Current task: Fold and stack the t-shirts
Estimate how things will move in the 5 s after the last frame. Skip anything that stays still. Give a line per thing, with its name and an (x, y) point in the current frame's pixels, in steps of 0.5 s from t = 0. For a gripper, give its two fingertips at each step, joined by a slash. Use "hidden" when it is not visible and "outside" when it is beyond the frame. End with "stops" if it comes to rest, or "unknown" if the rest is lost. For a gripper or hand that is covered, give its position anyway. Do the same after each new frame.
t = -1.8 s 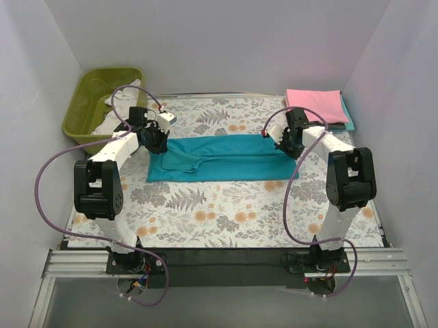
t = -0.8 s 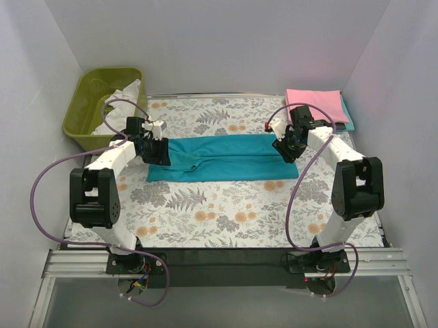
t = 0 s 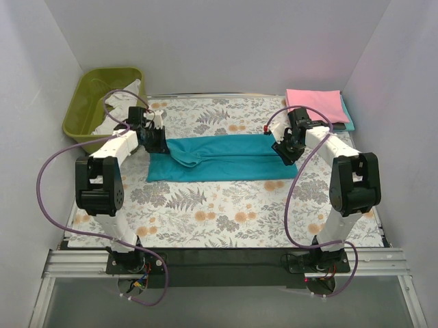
teal t-shirt: (222, 159) (222, 159) (222, 159) (222, 159) (222, 159) (222, 159) (222, 159) (222, 159) (222, 159) (222, 162) (228, 185)
robot's left gripper: (168, 153)/(170, 153) (172, 139)/(179, 139) (168, 145)/(174, 145) (173, 128)/(181, 129) (180, 134)/(187, 135) (185, 132)/(187, 132) (185, 139)/(186, 139) (191, 161)/(194, 163) (187, 145)/(191, 146) (184, 158)/(188, 159) (176, 145)/(182, 146)
robot's right gripper: (285, 164)/(290, 159) (285, 166)/(290, 160) (281, 164)/(285, 160) (282, 167)/(285, 163) (282, 167)/(285, 163) (282, 167)/(285, 164) (282, 167)/(285, 164) (282, 167)/(285, 163) (275, 142)/(279, 139) (276, 158)/(278, 156) (278, 205)/(280, 199)

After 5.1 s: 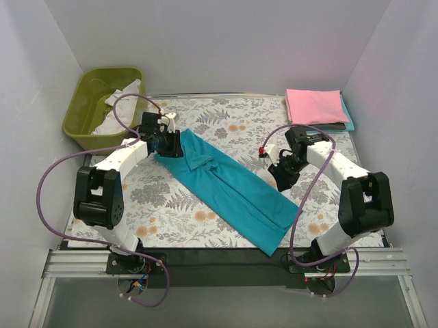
teal t-shirt: (229, 189) (233, 183) (223, 163) (223, 163) (218, 163) (220, 160) stops
robot's left gripper: (179, 155)/(184, 155) (185, 151)/(187, 152) (197, 125)/(202, 126) (194, 133)/(198, 133) (200, 149)/(204, 149) (202, 146)/(208, 147) (196, 182)/(199, 191) (207, 210)/(208, 220) (208, 210)/(209, 217) (209, 211)/(210, 214) (209, 216)/(209, 218)
robot's right gripper: (278, 192)/(281, 188) (277, 198)/(279, 195) (269, 191)/(272, 187) (247, 191)/(248, 188) (238, 198)/(239, 196) (241, 192)/(244, 185) (255, 211)/(254, 202) (246, 213)/(244, 203) (244, 217)/(242, 207) (239, 210)/(239, 209) (244, 217)/(243, 215)

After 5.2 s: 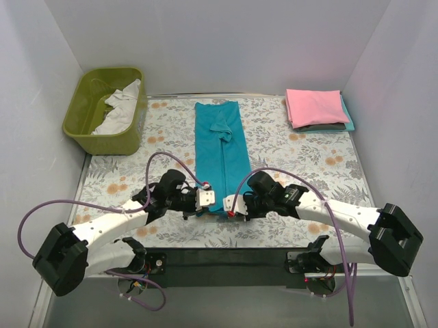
teal t-shirt: (222, 160) (221, 153) (221, 146) (221, 143) (221, 143) (221, 142) (221, 139) (221, 139) (220, 151) stops
robot's left gripper: (208, 209)/(209, 211) (206, 174)/(207, 176) (205, 147)/(206, 148) (203, 140)/(205, 147) (194, 124)/(198, 130) (200, 149)/(204, 150) (198, 147)/(203, 148) (202, 161)/(206, 161) (200, 180)/(204, 179) (196, 180)/(200, 187) (200, 188)/(202, 199)
robot's right gripper: (245, 212)/(245, 211) (242, 176)/(242, 175) (238, 151)/(237, 150) (237, 149)/(237, 138) (241, 128)/(243, 121) (236, 149)/(237, 146) (237, 146)/(241, 141) (233, 167)/(236, 163) (238, 184)/(240, 180) (247, 197)/(249, 187) (249, 195)/(249, 185)

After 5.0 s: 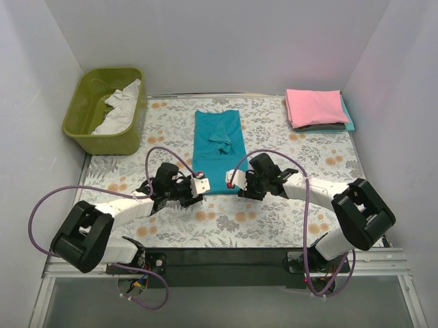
teal t-shirt: (220, 154) (220, 155) (223, 178) (222, 174) (220, 171) (220, 169) (220, 172) (219, 182) (217, 191) (216, 200) (215, 207)
robot's left gripper: (200, 188)/(203, 198) (200, 193)/(200, 194) (202, 207)/(202, 209) (194, 194)/(194, 196) (196, 157)/(196, 159) (195, 154)/(198, 159) (204, 150)/(208, 156) (209, 194)/(211, 201) (215, 191)/(216, 201) (207, 199)/(209, 206) (215, 207)/(219, 212)
robot's right gripper: (249, 195)/(249, 185) (247, 191)/(247, 189) (249, 213)/(249, 212) (248, 199)/(248, 198) (245, 166)/(245, 165) (242, 159)/(243, 149) (227, 145)/(229, 141) (231, 175)/(232, 172) (228, 179)/(231, 174) (216, 176)/(218, 174) (205, 167)/(207, 164)

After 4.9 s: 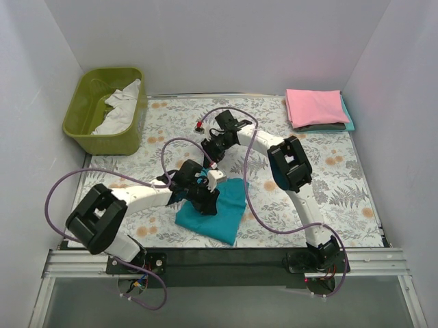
teal t-shirt: (214, 208) (217, 205) (220, 202) (220, 197) (220, 196) (220, 196) (220, 196) (220, 196) (220, 193) (219, 190) (218, 187)
robot's left gripper: (213, 208)/(217, 213) (225, 190)/(231, 194) (210, 192)/(215, 197) (204, 203)/(208, 207) (215, 185)/(219, 195) (218, 179)/(221, 191) (219, 183)/(220, 190) (219, 185)/(219, 187) (217, 165)/(218, 166) (215, 165)/(215, 166) (213, 163)/(213, 164)
robot's right gripper: (204, 168)/(205, 166) (230, 150)/(234, 146) (240, 178)/(243, 176) (231, 169)/(233, 168) (227, 164)/(230, 160) (219, 168)/(222, 165) (218, 169)/(219, 167) (218, 171)/(219, 170) (218, 172)/(219, 171) (218, 165)/(220, 163) (217, 169)/(218, 169)

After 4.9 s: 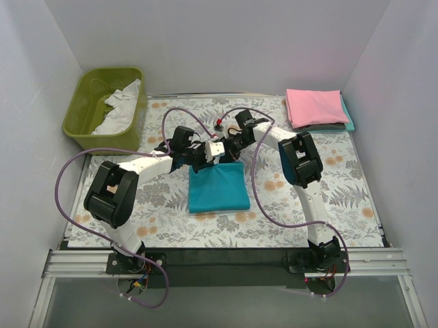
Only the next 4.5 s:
robot's left gripper: (213, 164)/(214, 166) (211, 157)/(211, 159) (207, 143)/(211, 150) (192, 156)/(197, 161) (193, 162)/(196, 165) (195, 166)/(198, 169) (195, 160)/(196, 161) (196, 160)/(200, 166) (200, 162)/(200, 163) (197, 162)/(200, 169)
robot's right gripper: (218, 167)/(219, 167) (217, 170)/(217, 170) (244, 145)/(250, 140) (234, 167)/(237, 164) (231, 178)/(233, 175) (232, 179)/(234, 176) (233, 180)/(235, 177) (233, 180)/(236, 177) stops

